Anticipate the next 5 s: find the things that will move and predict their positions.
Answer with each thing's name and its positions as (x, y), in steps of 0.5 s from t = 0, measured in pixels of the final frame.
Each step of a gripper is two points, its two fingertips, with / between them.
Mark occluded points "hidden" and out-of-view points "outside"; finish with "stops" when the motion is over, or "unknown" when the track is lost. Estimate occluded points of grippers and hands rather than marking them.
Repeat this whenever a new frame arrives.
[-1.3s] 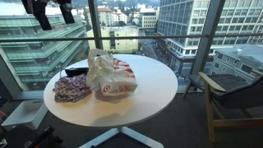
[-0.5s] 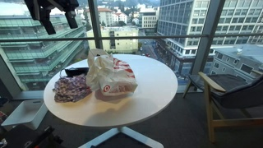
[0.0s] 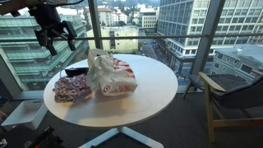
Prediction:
gripper: (74, 50)/(56, 55) (73, 56)/(56, 60) (73, 59)/(56, 62) (71, 79)/(53, 83) (67, 79)/(51, 87) (66, 75)/(50, 82) (64, 78)/(48, 83) (71, 68)/(58, 69) (80, 66)/(71, 65) (83, 73)/(77, 70) (81, 75)/(77, 73)

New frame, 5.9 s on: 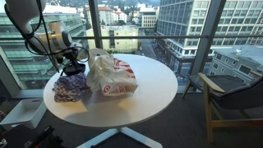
black rectangular block: hidden hidden hidden hidden hidden hidden hidden (72, 65) (68, 57) (75, 52) (91, 55)
gripper: (79, 72)/(78, 71) (76, 69)/(74, 66) (76, 71)/(72, 67) (74, 70)/(69, 64) (78, 66)/(72, 60) (80, 72)/(75, 66) (80, 74)/(76, 70) (77, 74)/(75, 73) (73, 62)/(72, 62) (80, 57)/(79, 57) (95, 62)/(95, 62)

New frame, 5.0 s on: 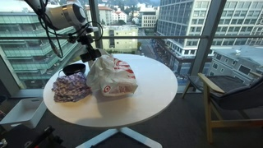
thin black cable: (62, 74) (62, 74) (62, 74) (62, 74) (62, 74) (62, 74) (63, 74) (64, 73) (65, 72) (67, 71) (71, 68)
gripper: (95, 62)/(95, 62) (108, 69)/(107, 69) (107, 68)/(102, 66) (91, 63)/(84, 61) (77, 62)/(69, 60) (81, 67)/(74, 63) (80, 73)/(74, 68) (80, 76)/(76, 72) (75, 74)/(74, 73) (73, 72)/(71, 71) (73, 64)/(71, 63)

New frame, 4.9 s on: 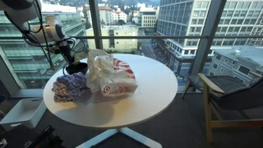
thin black cable: (69, 69) (78, 66) (88, 64) (95, 62) hidden hidden hidden hidden hidden hidden hidden
gripper: (73, 66)/(71, 66) (71, 57)/(69, 56) (81, 55)/(80, 54) (99, 63)/(98, 61) (108, 73)/(107, 72) (116, 80)/(115, 78) (106, 73)/(102, 71) (81, 62)/(75, 61) (76, 62)/(69, 60) (84, 68)/(76, 65) (88, 71)/(80, 69)

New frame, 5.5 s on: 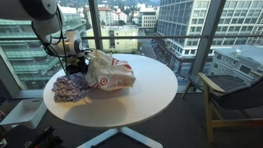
black bowl: (76, 70) (72, 69) (67, 64) (65, 57) (67, 55) (76, 58) (88, 64) hidden hidden hidden hidden
white and red plastic bag: (109, 72) (110, 76) (110, 76) (110, 76) (110, 76) (110, 76) (110, 76) (112, 79) stops
gripper: (87, 74)/(81, 73) (81, 72)/(80, 72) (75, 67)/(74, 66) (72, 61)/(72, 60) (72, 60)/(72, 59) (75, 67)/(75, 67) (89, 72)/(90, 71) (105, 83)/(105, 82) (108, 81)/(108, 78) (88, 71)/(86, 64) (65, 80)/(60, 73)

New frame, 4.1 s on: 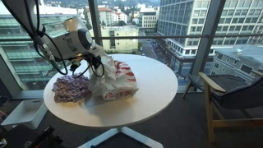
purple patterned garment: (71, 88) (71, 88) (71, 89) (71, 89) (70, 89) (69, 88) (67, 83) (64, 72) (75, 51) (86, 31) (88, 24)
gripper: (104, 79)/(104, 75) (81, 70)/(78, 63) (63, 85)/(59, 78) (77, 87)/(71, 82) (72, 90)/(68, 86) (66, 86)/(65, 85) (64, 76)/(64, 75) (60, 54)/(59, 53) (67, 21)/(66, 20) (79, 3)/(78, 2) outside

